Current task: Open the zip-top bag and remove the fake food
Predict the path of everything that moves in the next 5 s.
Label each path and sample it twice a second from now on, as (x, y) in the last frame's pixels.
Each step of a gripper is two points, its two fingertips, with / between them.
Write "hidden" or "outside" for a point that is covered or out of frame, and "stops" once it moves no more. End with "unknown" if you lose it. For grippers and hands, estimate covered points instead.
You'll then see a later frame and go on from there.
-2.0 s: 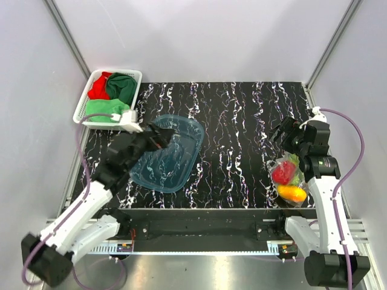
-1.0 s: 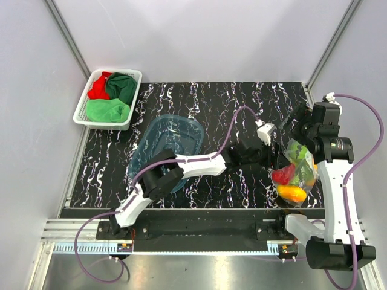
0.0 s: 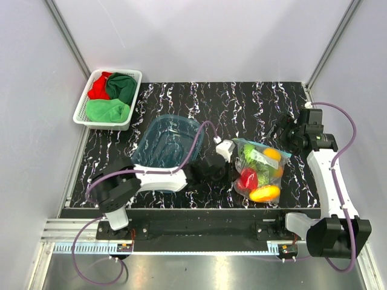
yellow fake lemon: (272, 156) (272, 156) (272, 156) (274, 159) (276, 163) (278, 167) (279, 170) (282, 174) (282, 176) (282, 176) (278, 173)
small green striped fake melon: (250, 152) (250, 152) (251, 152) (253, 151) (257, 150) (261, 150) (265, 152) (269, 154) (270, 157) (270, 157) (260, 154)
red fake fruit: (247, 179) (248, 179) (248, 178) (245, 176) (244, 174) (244, 171) (244, 170) (244, 170) (245, 169) (245, 169) (238, 166)
oblong yellow-orange fake mango: (264, 193) (265, 193) (265, 193) (260, 194) (256, 194) (252, 193) (249, 192) (247, 192) (247, 192) (247, 192) (241, 189)
pale green fake cabbage: (262, 177) (263, 177) (263, 178) (260, 177) (259, 177) (259, 177) (258, 178) (259, 177) (259, 177) (259, 177) (251, 175)
orange and green fake fruit: (276, 171) (276, 171) (276, 171) (274, 174) (273, 176) (272, 180) (271, 183) (271, 186) (271, 187) (271, 187) (265, 182)
robot's left gripper: (237, 174)/(240, 175) (221, 138)/(237, 134) (226, 151)/(238, 139) (232, 146)/(243, 136) (238, 137)/(252, 128) (244, 143)/(258, 136) (256, 140)/(269, 135) (258, 143)/(274, 141) (268, 139)/(286, 139) (267, 145)/(281, 145) (272, 143)/(272, 143)
robot's right gripper: (266, 135)/(282, 146) (263, 135)/(279, 146) (264, 134)/(280, 145) (264, 134)/(280, 145) (264, 135)/(280, 146) (265, 134)/(282, 144) (270, 133)/(287, 145) (281, 132)/(295, 148) (283, 128)/(298, 143) (281, 129)/(296, 144) (274, 127)/(289, 141)

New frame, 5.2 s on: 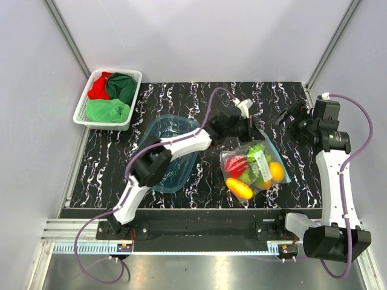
clear zip-top bag with blue zipper: (254, 167) (250, 146) (240, 152) (239, 155) (234, 150) stops
yellow-green fake pear: (264, 160) (264, 146) (251, 152) (248, 155) (243, 149) stops
yellow fake lemon: (276, 172) (269, 158) (257, 168) (252, 173) (248, 166) stops
small green striped fake melon: (256, 153) (250, 146) (238, 146) (235, 145) (228, 142) stops
red fake fruit: (235, 165) (230, 139) (221, 140) (221, 141) (214, 136) stops
oblong yellow-orange fake mango: (239, 188) (230, 154) (222, 158) (223, 163) (219, 157) (221, 157) (221, 158) (221, 159) stops
pale green fake cabbage: (249, 174) (247, 155) (235, 159) (234, 161) hidden hidden hidden hidden hidden hidden hidden
orange and green fake fruit: (263, 181) (256, 160) (242, 167) (238, 171) (234, 163) stops
robot's left gripper: (265, 139)/(265, 139) (268, 134)/(268, 134) (255, 136)/(255, 136) (250, 133)/(250, 133) (244, 132)/(244, 132) (244, 131)/(244, 131) (244, 131)/(244, 131) (245, 126)/(247, 130) (249, 133)/(249, 133) stops
robot's right gripper: (273, 120)/(287, 134) (267, 112)/(281, 124) (256, 120)/(265, 125) (253, 120)/(256, 120) (252, 123)/(255, 123) (248, 124)/(251, 124) (247, 125)/(249, 125) (249, 126)/(249, 126) (248, 127)/(250, 128) (249, 128)/(249, 128) (252, 128)/(252, 128)

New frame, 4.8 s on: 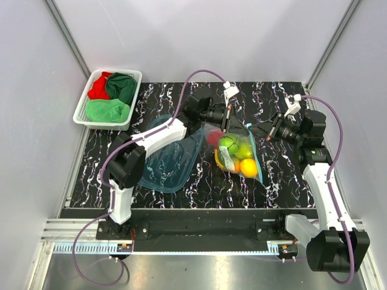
clear zip-top bag with blue zipper: (235, 151) (236, 147) (231, 136) (225, 128) (229, 130) (230, 134) (232, 135) (237, 141) (239, 144) stops
yellow-green fake pear: (244, 150) (243, 147) (236, 137) (230, 129) (232, 128) (234, 133) (235, 134) (243, 143) (246, 147) hidden hidden
yellow fake lemon: (249, 168) (251, 164) (244, 152) (239, 143) (240, 143) (242, 149) (243, 149) (242, 158) (242, 163) stops
small green striped fake melon: (229, 145) (228, 140) (220, 129) (215, 121) (217, 125) (218, 128) (220, 129) (226, 134) (229, 136) hidden hidden
red fake fruit: (216, 138) (216, 140) (212, 134) (207, 125) (206, 120) (208, 124) (209, 125) (219, 130) hidden hidden hidden
oblong yellow-orange fake mango: (221, 159) (226, 163) (222, 157) (217, 148) hidden (220, 148) (221, 149) hidden hidden hidden hidden
orange and green fake fruit: (236, 165) (237, 164) (231, 155) (226, 146) (228, 142) (229, 147) (230, 148) (232, 156) (234, 161) hidden hidden
robot's left gripper: (248, 132)/(248, 132) (246, 122)/(246, 122) (233, 102)/(233, 102) (227, 99)/(227, 99) (233, 111)/(233, 111) (235, 112)/(235, 112) (237, 113)/(237, 113) (238, 120)/(240, 120) (220, 112)/(232, 115) (250, 149)/(253, 152) (240, 145)/(247, 151)
robot's right gripper: (250, 128)/(250, 128) (252, 130)/(252, 130) (254, 141)/(254, 141) (255, 155)/(255, 155) (257, 134)/(264, 137) (252, 137)/(258, 139) (250, 138)/(255, 140) (256, 143)/(256, 143) (257, 149)/(257, 149) stops

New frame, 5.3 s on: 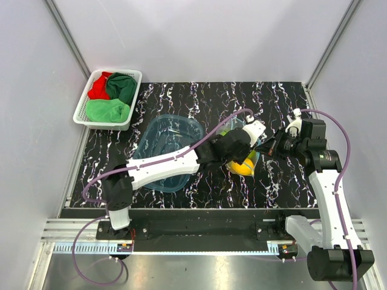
clear zip-top bag with blue zipper: (240, 146) (240, 144) (240, 144) (240, 144) (239, 145) (239, 145) (238, 146) (239, 146) (239, 149) (239, 158) (241, 165)
yellow-green fake pear: (248, 152) (248, 149) (236, 139) (202, 147) (179, 165) (178, 171) (178, 170) hidden (178, 170) (178, 170) hidden
red fake fruit: hidden hidden (240, 134) (240, 134) (240, 134) (239, 134) (239, 134) hidden hidden hidden (229, 152)
robot's left gripper: (242, 148)/(247, 152) (244, 147)/(244, 147) (236, 133)/(236, 133) (183, 140)/(183, 140) (170, 164)/(170, 164) (161, 168)/(177, 168) (225, 146)/(237, 152) (246, 144)/(257, 149) (239, 154)/(251, 160) (235, 166)/(249, 174) (237, 172)/(251, 182)

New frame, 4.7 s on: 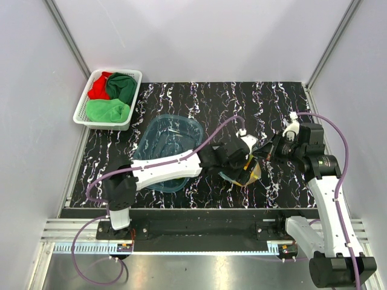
yellow fake lemon: (245, 167) (247, 169) (248, 169) (241, 164) (229, 163) (185, 154) (179, 150) (185, 151) hidden (184, 151) (184, 151)
red fake fruit: hidden (228, 151) (228, 151) hidden (238, 152) (238, 152) (238, 152) (238, 152) (238, 152) hidden hidden
robot's left gripper: (234, 170)/(248, 180) (238, 172)/(252, 181) (240, 172)/(251, 179) (234, 158)/(247, 165) (221, 161)/(234, 168) (165, 160)/(179, 161) (172, 147)/(186, 147) (177, 150)/(193, 151) (204, 147)/(215, 151) (237, 162)/(245, 167) (234, 160)/(242, 166)

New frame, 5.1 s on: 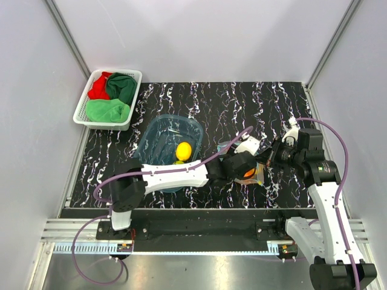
small green striped fake melon: hidden hidden hidden hidden (241, 162) (226, 158) (182, 166) (166, 172) hidden (161, 176) hidden
robot's left gripper: (232, 160)/(241, 166) (222, 157)/(238, 166) (219, 160)/(236, 168) (224, 158)/(233, 163) (231, 156)/(241, 162) (220, 160)/(230, 166) (168, 163)/(179, 165) (152, 175)/(163, 175) (149, 176)/(170, 175) (180, 158)/(194, 159) (240, 162)/(244, 164)

